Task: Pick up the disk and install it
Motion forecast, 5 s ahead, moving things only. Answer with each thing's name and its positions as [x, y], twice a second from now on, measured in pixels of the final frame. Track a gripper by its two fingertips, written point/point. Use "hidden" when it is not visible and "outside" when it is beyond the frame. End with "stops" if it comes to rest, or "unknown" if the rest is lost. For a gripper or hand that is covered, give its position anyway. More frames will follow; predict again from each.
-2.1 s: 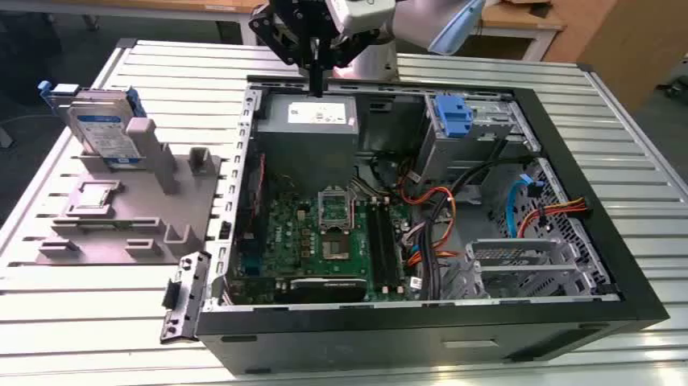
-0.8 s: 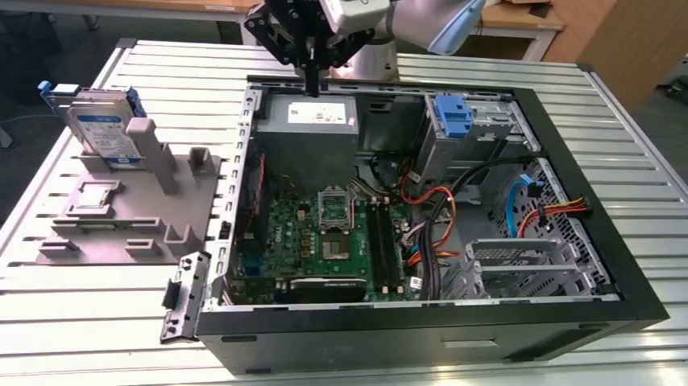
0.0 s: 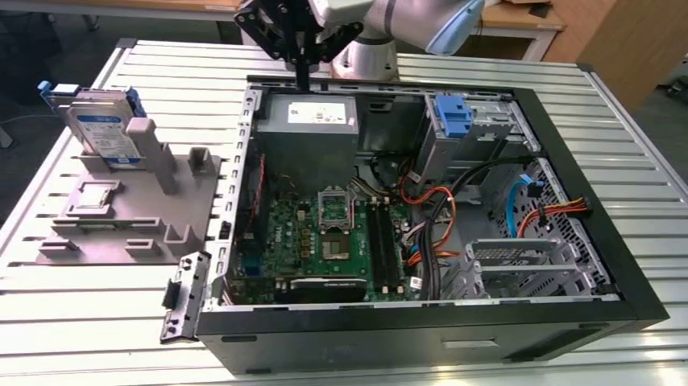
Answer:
gripper: [306, 88]/[305, 88] [293, 88]/[293, 88] [293, 88]/[293, 88] [291, 88]/[291, 88] [289, 88]/[289, 88] [286, 88]/[286, 88] [282, 88]/[282, 88] [274, 88]/[274, 88] [262, 88]/[262, 88] [255, 88]/[255, 88] [247, 88]/[247, 88]

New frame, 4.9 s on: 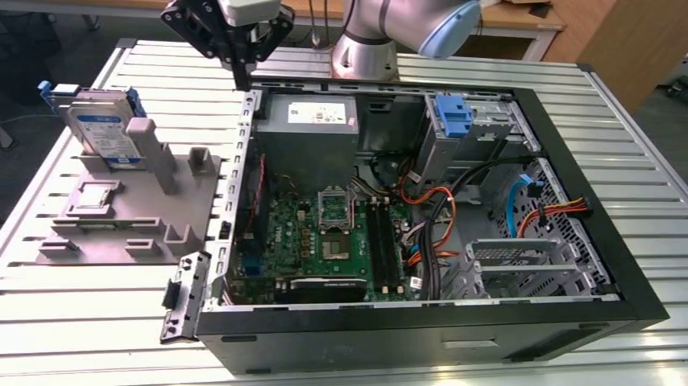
gripper: [249, 88]/[248, 88] [241, 87]/[241, 87] [233, 87]/[233, 87] [225, 87]/[225, 87] [218, 88]/[218, 88] [217, 88]/[217, 88] [216, 88]/[216, 88] [210, 87]/[209, 87] [198, 86]/[198, 86] [188, 86]/[188, 86] [183, 86]/[183, 86]

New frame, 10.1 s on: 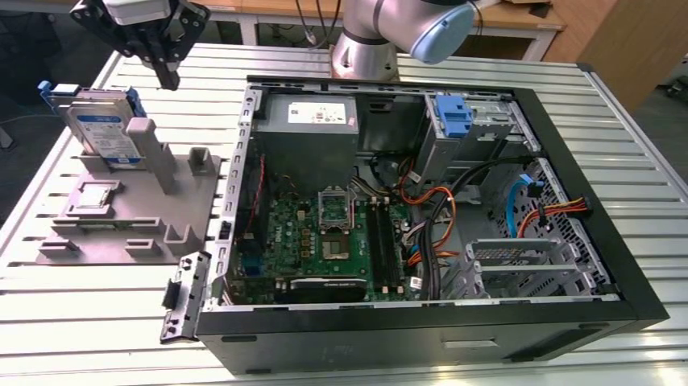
gripper: [174, 86]/[174, 86] [174, 83]/[174, 83] [167, 81]/[167, 81] [158, 80]/[158, 80] [157, 80]/[157, 80] [157, 80]/[157, 80] [156, 80]/[156, 80] [152, 80]/[152, 80] [150, 80]/[149, 80] stops

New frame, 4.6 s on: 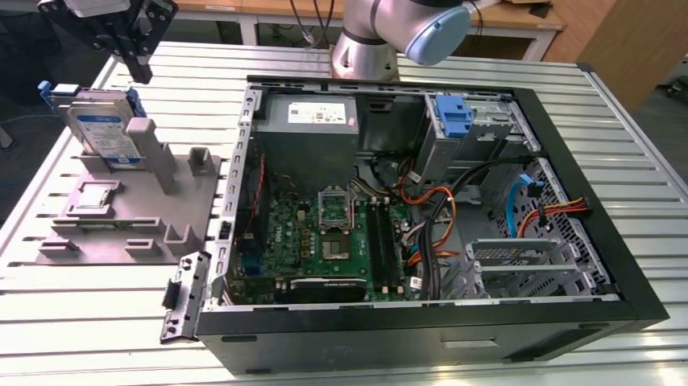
gripper: [146, 80]/[146, 80] [145, 80]/[145, 80] [145, 80]/[145, 80] [144, 80]/[143, 80] [135, 78]/[135, 78] [123, 76]/[123, 76] [110, 75]/[110, 75] [92, 74]/[92, 74] [75, 73]/[75, 73] [59, 72]/[59, 72] [56, 72]/[56, 72]

